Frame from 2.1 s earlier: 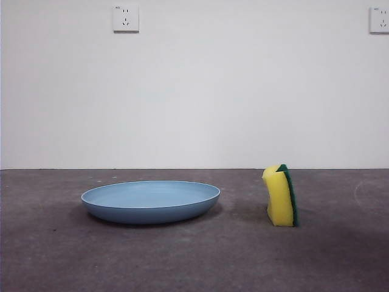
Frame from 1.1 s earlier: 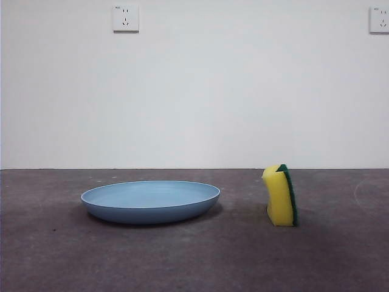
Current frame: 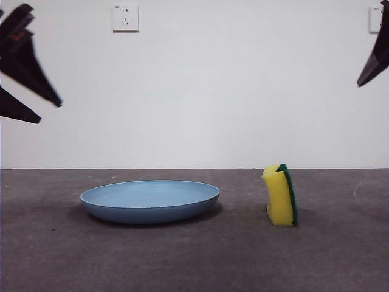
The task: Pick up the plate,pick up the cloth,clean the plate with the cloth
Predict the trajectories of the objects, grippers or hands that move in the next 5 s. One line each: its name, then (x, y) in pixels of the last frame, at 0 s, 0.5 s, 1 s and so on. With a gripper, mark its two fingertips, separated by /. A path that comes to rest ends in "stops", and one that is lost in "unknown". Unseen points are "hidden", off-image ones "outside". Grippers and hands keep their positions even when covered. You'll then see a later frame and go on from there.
blue plate: (150, 201) (150, 201) (150, 201) (150, 201) (150, 201) (153, 200) (146, 143) (128, 56) (113, 7) stops
yellow and green sponge: (281, 195) (281, 195) (281, 195) (281, 195) (281, 195) (281, 195) (281, 195) (280, 195) (264, 198) (242, 202) (242, 198)
left gripper: (60, 105)/(40, 121) (94, 124)/(59, 142) (109, 165)/(75, 178) (113, 191)/(80, 201) (109, 198)/(86, 202) (107, 198)/(94, 197) (102, 132)/(93, 127) outside outside outside outside
right gripper: (358, 85)/(388, 107) (354, 82)/(388, 106) (354, 82)/(388, 106) (354, 82)/(388, 106) (354, 82)/(388, 106) (354, 82)/(388, 106) (341, 107)/(380, 130) (308, 150)/(340, 167) (268, 173)/(292, 183) (236, 172)/(264, 180) (231, 183)/(255, 188)

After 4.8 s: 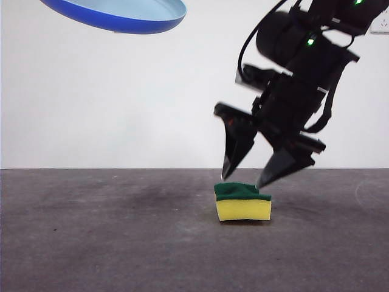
blue plate: (112, 7) (111, 8) (144, 77) (201, 75) (217, 76) (226, 70) (229, 73) (225, 74) (168, 97) (133, 153) (127, 183)
yellow and green sponge: (242, 203) (242, 193) (253, 46) (222, 60) (258, 87) (224, 58) (265, 77) (231, 63) (252, 20) hidden hidden
left gripper: outside outside (105, 62)/(97, 55) (157, 51)/(149, 44) (171, 48)/(163, 41) (177, 49)/(168, 41) (179, 46)/(170, 40) (174, 49)/(165, 42) (125, 76)/(117, 70) (93, 129)/(85, 124) (85, 162)/(77, 157)
right gripper: (223, 179)/(257, 187) (241, 187)/(251, 188) (255, 39)/(263, 42) (223, 54)/(231, 57) (257, 85)/(265, 85) (221, 56)/(229, 58) (262, 76)/(270, 75) (227, 61)/(235, 62) (248, 13)/(255, 14) outside outside

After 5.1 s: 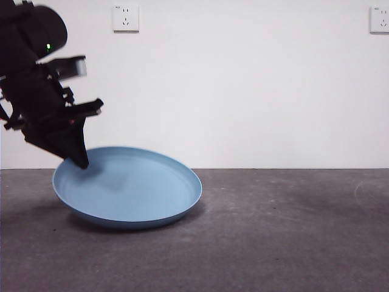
blue plate: (127, 187) (125, 206) stops
yellow and green sponge: hidden hidden (296, 49) (283, 156) (291, 193) (299, 203) (301, 207) stops
left gripper: (85, 168)/(77, 163) (95, 179)/(72, 180) (107, 97)/(66, 109) (95, 14)/(55, 32) outside outside outside outside outside outside outside
right gripper: outside outside outside (277, 152)/(294, 150) (278, 152)/(298, 149) (284, 96)/(293, 95) outside (347, 24)/(349, 28) (357, 36)/(359, 41) stops

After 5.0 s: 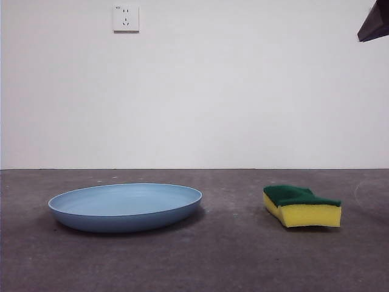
right gripper: (357, 36)/(360, 41) (357, 36)/(360, 41) (357, 36)/(360, 41) (359, 34)/(362, 39) (362, 30)/(364, 35) outside outside outside outside outside outside

